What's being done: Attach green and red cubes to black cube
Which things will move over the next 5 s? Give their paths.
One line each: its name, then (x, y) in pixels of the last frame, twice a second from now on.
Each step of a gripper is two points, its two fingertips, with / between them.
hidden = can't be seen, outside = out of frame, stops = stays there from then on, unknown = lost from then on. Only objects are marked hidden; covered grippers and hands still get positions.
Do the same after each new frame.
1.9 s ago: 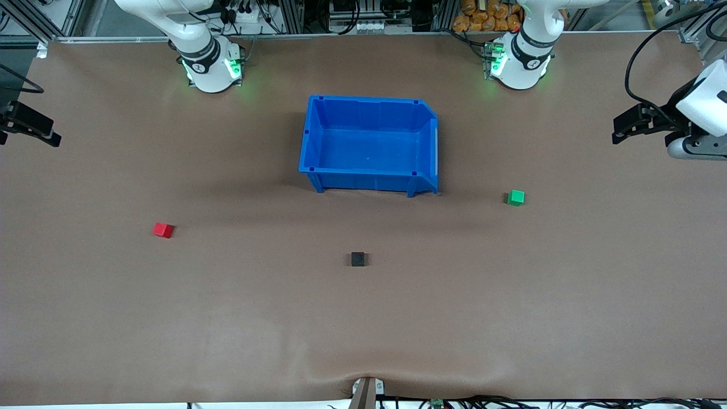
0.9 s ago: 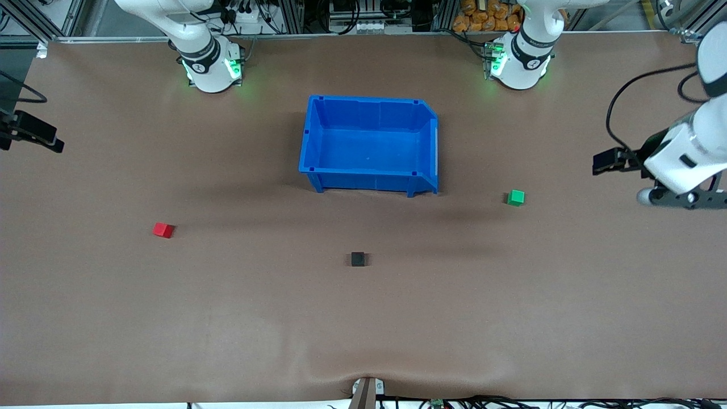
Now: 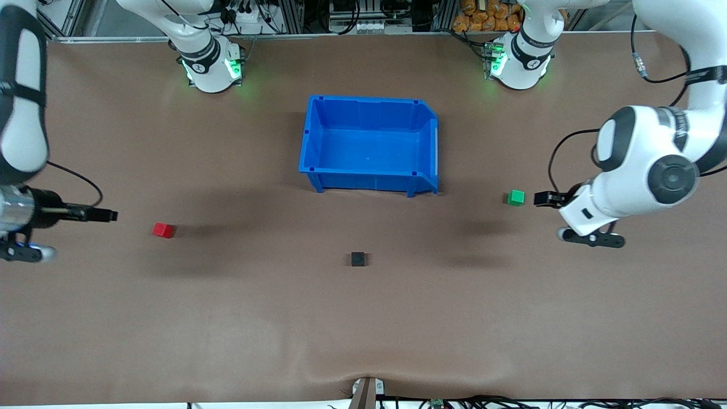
red cube: (164, 231) (164, 231) (164, 231) (205, 239) (247, 248) (288, 257) (308, 258) (327, 258) (342, 259) stops
green cube: (516, 198) (516, 198) (516, 198) hidden hidden hidden hidden hidden (396, 262) (386, 258) (377, 255)
robot's left gripper: (540, 206)/(575, 210) (510, 202)/(541, 206) (498, 197)/(526, 201) (504, 201)/(520, 204) (508, 210)/(520, 210) (484, 226)/(494, 219) (440, 252)/(443, 239) (414, 264)/(413, 252) (399, 267)/(397, 255) (390, 263)/(388, 251) (378, 258)/(377, 247)
robot's right gripper: (80, 212)/(115, 216) (120, 221)/(148, 227) (148, 226)/(168, 231) (162, 228)/(173, 231) (229, 236)/(236, 245) (293, 251)/(296, 264) (325, 257)/(324, 270) (339, 254)/(338, 267) (345, 250)/(344, 268) (329, 258)/(326, 289) (261, 257)/(271, 287)

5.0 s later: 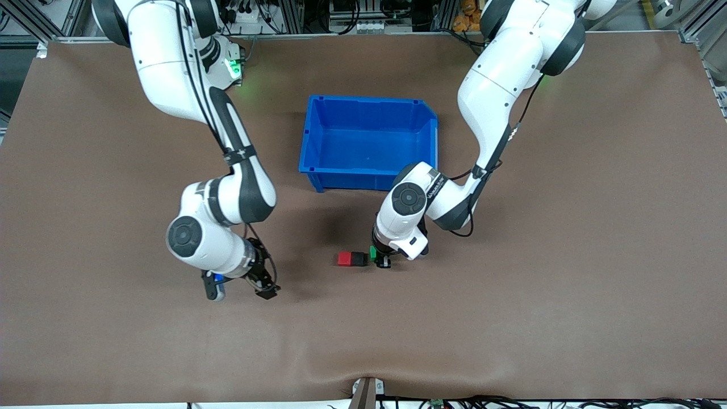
robot's left gripper: (378, 258)/(377, 246) (374, 263)/(372, 252) (375, 274)/(375, 251) (384, 273)/(386, 243) (441, 271)/(451, 237) (525, 251)/(545, 220) (564, 226)/(594, 204) (591, 201)/(632, 193) (592, 169)/(638, 169) (602, 147)/(650, 150) (610, 147)/(659, 149)
robot's right gripper: (266, 258)/(276, 288) (188, 248)/(211, 272) (92, 220)/(127, 228) (36, 171)/(72, 175) (16, 135)/(68, 136) (20, 147)/(66, 146) (21, 144)/(65, 141) (26, 139)/(71, 136) stops

